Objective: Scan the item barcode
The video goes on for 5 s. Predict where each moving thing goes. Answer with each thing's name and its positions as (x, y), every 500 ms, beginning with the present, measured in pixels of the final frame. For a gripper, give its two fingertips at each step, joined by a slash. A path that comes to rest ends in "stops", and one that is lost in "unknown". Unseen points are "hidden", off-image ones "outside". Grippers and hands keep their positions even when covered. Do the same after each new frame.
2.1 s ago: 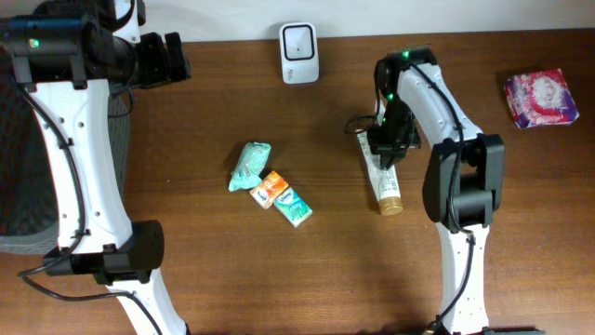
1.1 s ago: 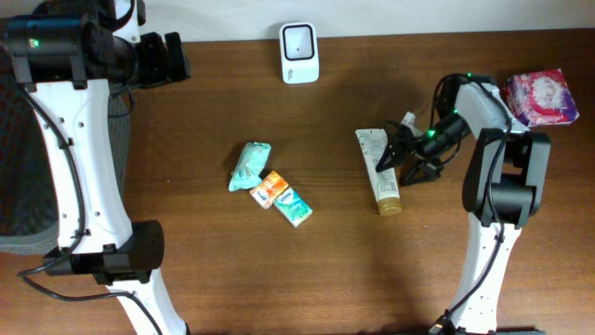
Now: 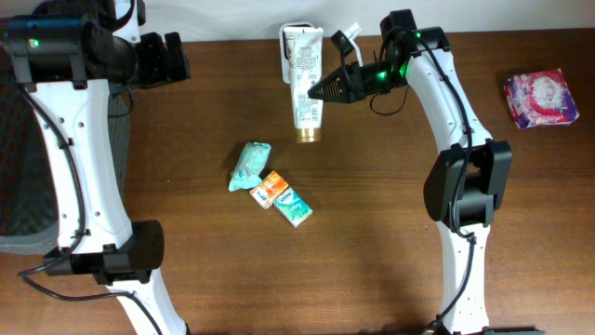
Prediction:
white tube with gold cap: (306, 82) (410, 142) (389, 150) (389, 150) (341, 83) (296, 30) (432, 65) (537, 122) (547, 145) stops
robot's right gripper: (311, 93)/(311, 93) (408, 139)/(408, 139) (343, 137)/(378, 133) (385, 143)/(397, 151) (333, 52)/(333, 53) (300, 30)/(300, 30) (427, 16)/(427, 16) (563, 133)/(563, 133) (553, 96)/(562, 124) (309, 164)/(336, 155) (274, 213)/(291, 202)

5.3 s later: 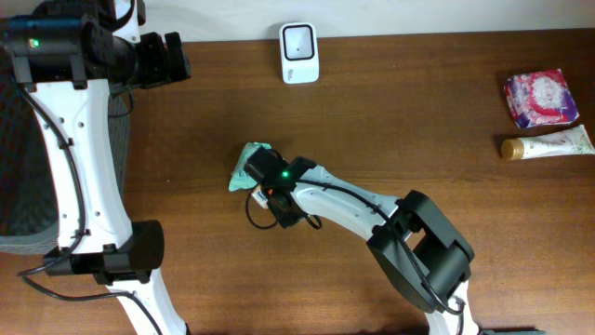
small teal tissue pack: hidden (354, 175) (354, 175) (346, 154) (330, 114) (310, 89) hidden hidden hidden (571, 169) (565, 182)
robot's right gripper: (293, 214)/(303, 207) (326, 172)/(335, 172) (366, 163)/(382, 168) (356, 176)/(356, 176) (328, 91)/(328, 91) (309, 97)/(309, 97) (321, 28)/(321, 28) (313, 28)/(314, 28) (541, 75)/(541, 75) (565, 165)/(571, 181) (455, 84)/(471, 99)

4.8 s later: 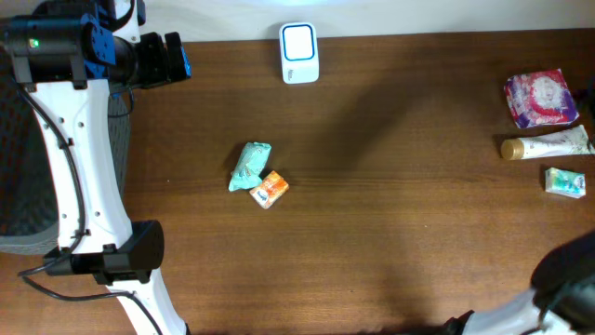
small orange tissue pack: (269, 189) (273, 199) (276, 208) (278, 212) (275, 218) (314, 120) (314, 114) (314, 109) hidden hidden (544, 169)
robot's right gripper: (569, 92)/(590, 131) (287, 146)/(303, 143) (295, 196)/(317, 194) (274, 196)/(289, 183) (280, 218)/(284, 214) (323, 121)/(323, 121) (343, 90)/(343, 90) (326, 82)/(326, 82) (312, 33)/(312, 33) (529, 112)/(529, 112) (540, 172)/(540, 172)

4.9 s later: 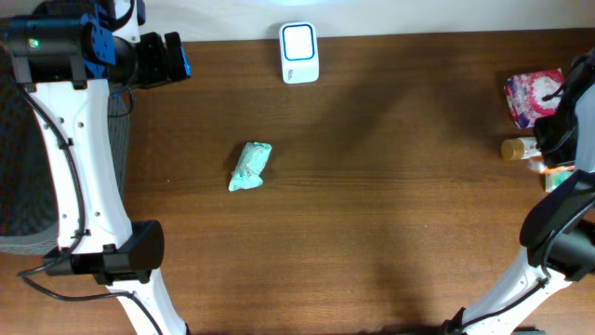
small orange tissue pack: (548, 165) (530, 186) (530, 186) (530, 186) (530, 186) (530, 186) (530, 186) (530, 186) hidden (530, 186) (530, 186)
mint green soft pouch: (250, 167) (250, 167) (250, 167) (250, 167) (305, 155) (344, 146) (344, 148) (358, 149) (398, 158) (416, 175) (401, 175)
robot's right gripper: (548, 165)/(548, 166) (528, 145)/(550, 168) (339, 88)/(365, 92) (253, 147)/(274, 146) (306, 135)/(306, 135) (345, 128)/(366, 129) (350, 127)/(382, 138) (343, 142)/(344, 142) (420, 141)/(420, 141) (392, 166)/(419, 163) (375, 139)/(400, 138)

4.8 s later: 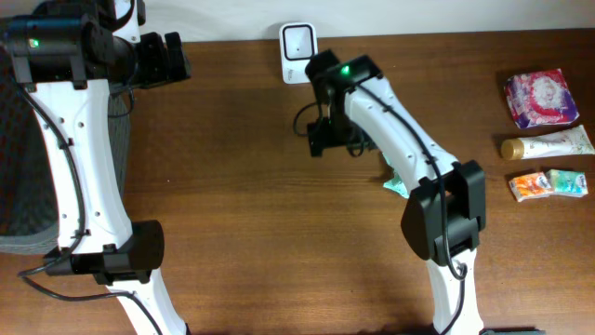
mint green soft pouch: (401, 175) (401, 175) (407, 179) (410, 181) (410, 181) (410, 181) (380, 176) (345, 164) (320, 129) (294, 94) (333, 118)
robot's right gripper: (324, 154)/(367, 148) (408, 159)/(408, 159) (397, 184)/(397, 184) (416, 176)/(417, 176) (384, 175)/(384, 175) (406, 149)/(444, 157) (400, 182)/(415, 189) (341, 171)/(342, 171) (301, 110)/(301, 109) (297, 96)/(297, 96) (358, 110)/(358, 110)

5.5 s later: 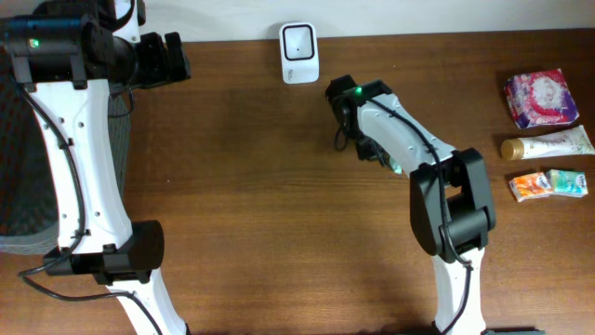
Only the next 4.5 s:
mint green soft pouch: (389, 156) (386, 156) (384, 155) (351, 117) (297, 30) (342, 39) (550, 146) (562, 182) stops
robot's right gripper: (391, 152)/(398, 150) (342, 136)/(381, 126) (377, 147)/(403, 147) (349, 116)/(349, 116) (293, 33)/(294, 33) (347, 34)/(347, 34) (558, 142)/(558, 143) (564, 148)/(572, 164) (529, 146)/(567, 191) (449, 219)/(491, 253)

